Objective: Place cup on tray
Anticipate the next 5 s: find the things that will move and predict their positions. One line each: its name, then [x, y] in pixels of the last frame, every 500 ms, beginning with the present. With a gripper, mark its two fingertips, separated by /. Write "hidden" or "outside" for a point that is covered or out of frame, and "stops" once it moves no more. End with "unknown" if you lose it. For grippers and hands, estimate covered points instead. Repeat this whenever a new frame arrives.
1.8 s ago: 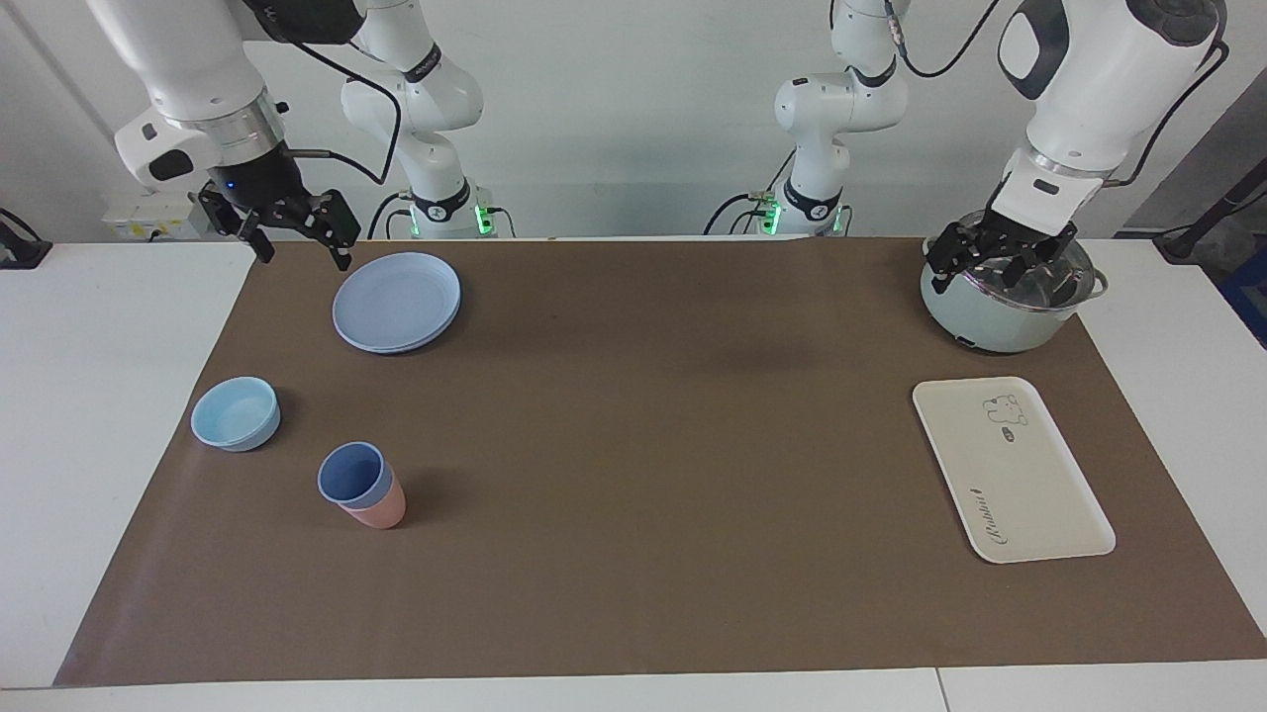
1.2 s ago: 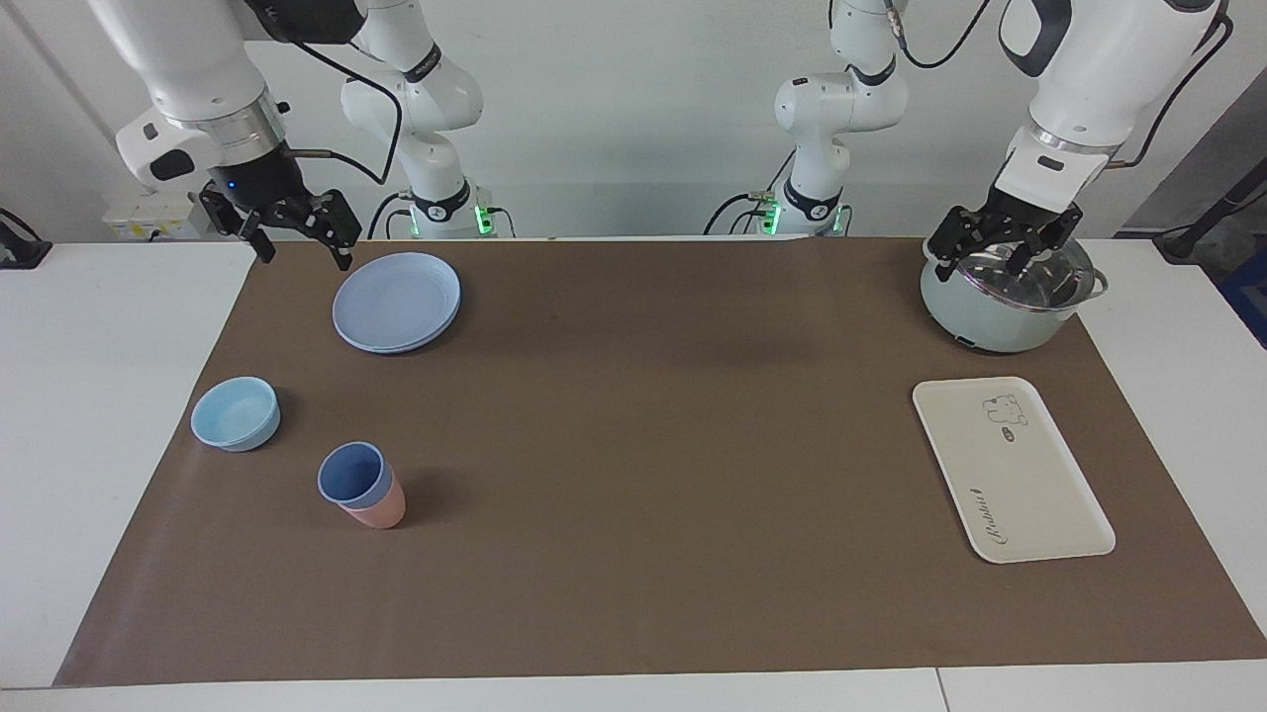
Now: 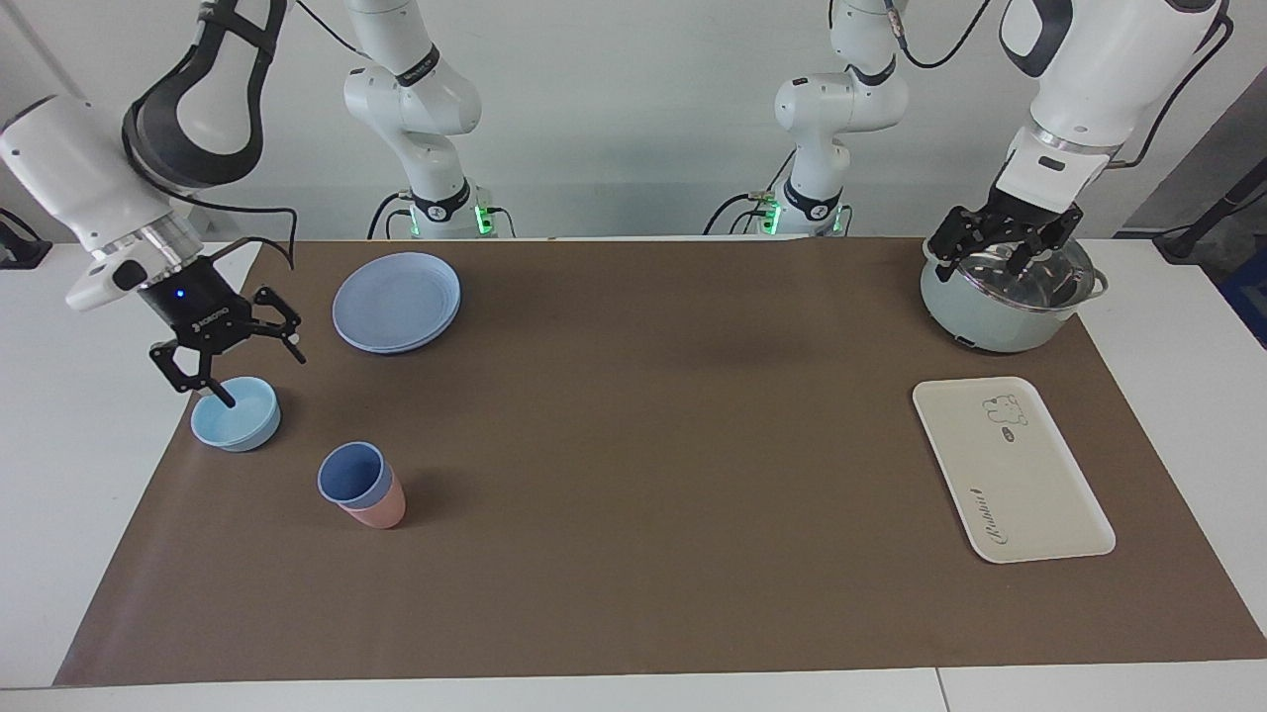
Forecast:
blue cup: [360, 481] [361, 482] [364, 482] [371, 479] [382, 474] [386, 469] [410, 425] [488, 354] [556, 334] [568, 331] [575, 328]
pink cup: [368, 492] [369, 494] [372, 494] [381, 491] [390, 487] [394, 480] [412, 436] [475, 364] [533, 345] [540, 342] [545, 340]
robot's left gripper: [946, 275]/[1012, 269] [946, 276]/[1012, 269] [945, 276]/[1012, 269] [945, 276]/[1011, 269] [945, 276]/[1011, 269] [943, 275]/[1009, 269] [900, 285]/[967, 286] [775, 317]/[821, 328] [659, 355]/[688, 364] [603, 338]/[631, 348] [604, 342]/[610, 344]
robot's right gripper: [236, 405]/[301, 365] [274, 478]/[328, 433] [325, 514]/[372, 466] [353, 512]/[395, 462] [374, 512]/[415, 462] [387, 513]/[423, 469] [392, 465]/[434, 419] [460, 389]/[502, 348] [524, 369]/[560, 333] [528, 368]/[561, 334] [535, 366]/[567, 331]

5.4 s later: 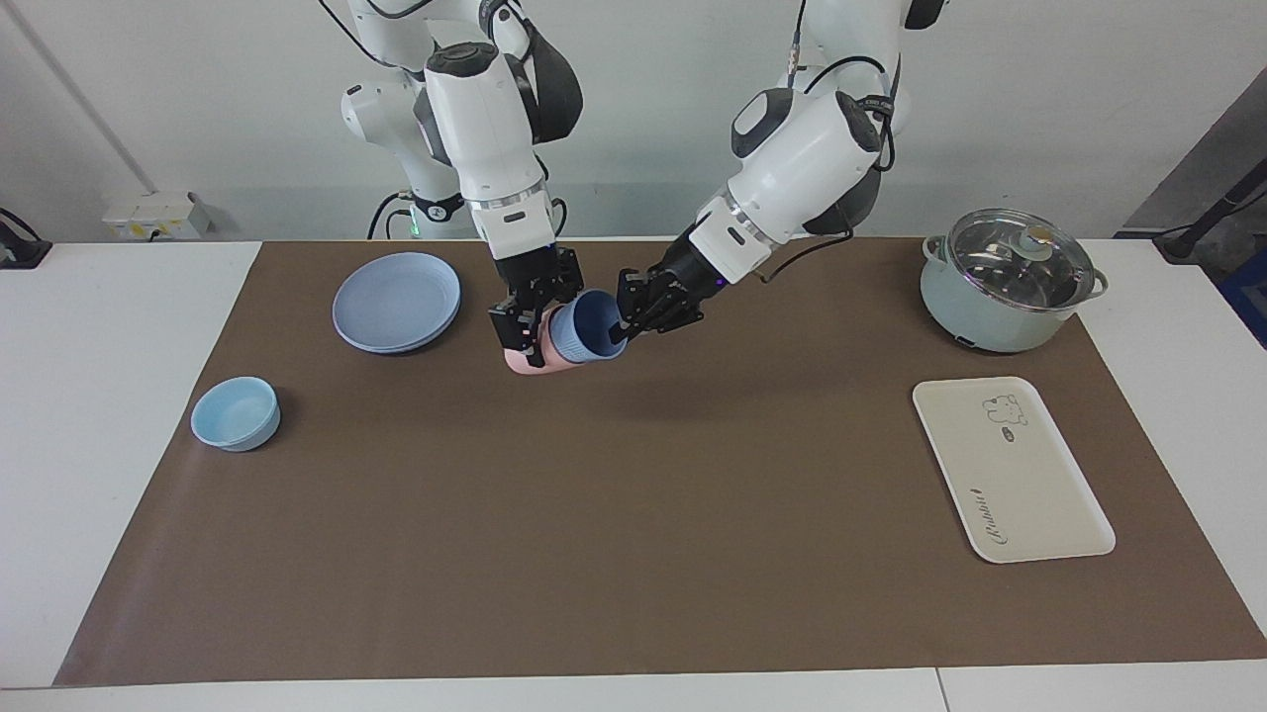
blue cup: [584, 328] [710, 370] [914, 423] [1026, 421] [1033, 431] [1032, 443] stops
pink cup: [546, 340] [548, 340] [486, 371] [396, 439] [359, 469] [363, 477] stops
robot's left gripper: [618, 338]/[621, 339] [750, 372]/[753, 373] [955, 423]/[959, 423] [1082, 417]/[1086, 417] [1063, 428]/[1066, 428] [1072, 440]/[1087, 439] [1050, 433]/[1092, 434] [1008, 373]/[1069, 377] [958, 300]/[1032, 302] [950, 249]/[1025, 249] [953, 272]/[1025, 271]
robot's right gripper: [539, 366]/[570, 331] [536, 366]/[569, 332] [467, 398]/[510, 361] [363, 479]/[408, 436] [351, 502]/[389, 458] [355, 502]/[391, 459] [352, 502]/[393, 452] [338, 491]/[383, 440] [296, 431]/[345, 377] [335, 385]/[393, 338] [332, 343]/[404, 317]

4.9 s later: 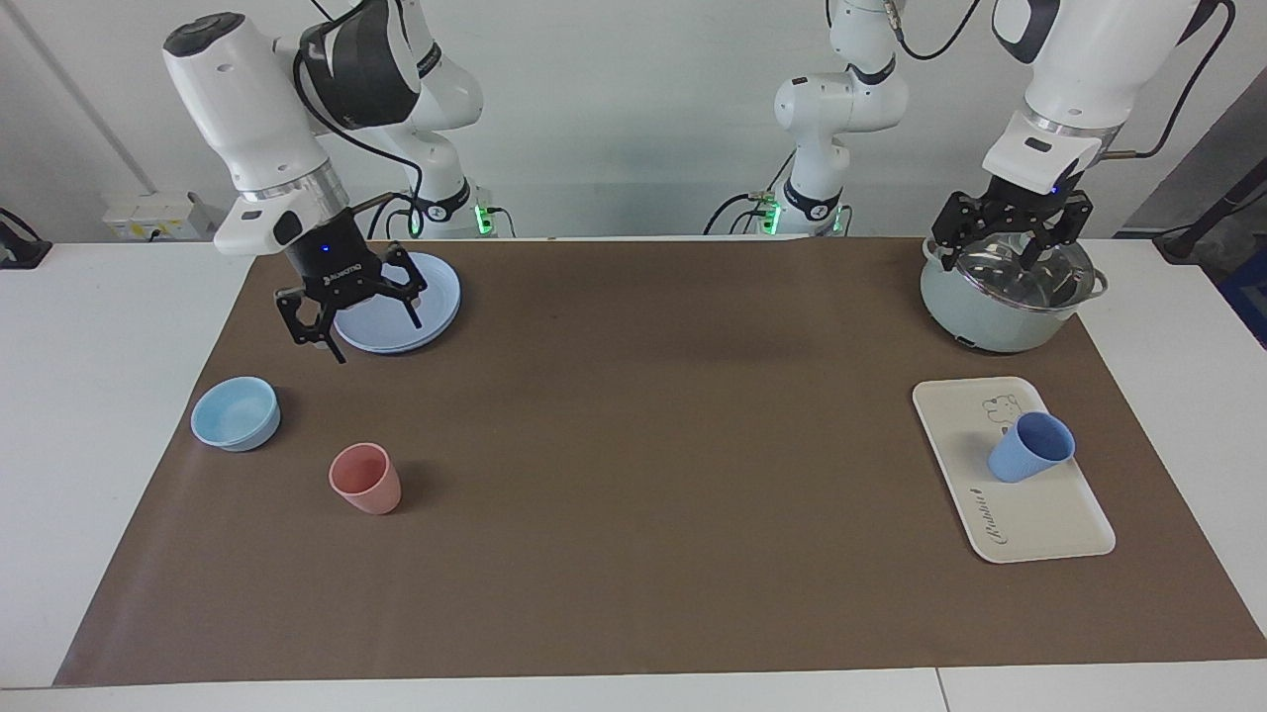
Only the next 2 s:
robot's left gripper: [951, 264]/[1024, 264] [944, 278]/[1015, 280] [960, 298]/[1032, 301] [954, 276]/[1025, 278] [963, 271]/[1033, 272]
robot's right gripper: [345, 360]/[415, 328] [292, 285]/[368, 279] [282, 238]/[358, 238] [280, 247]/[355, 248] [267, 247]/[342, 249]

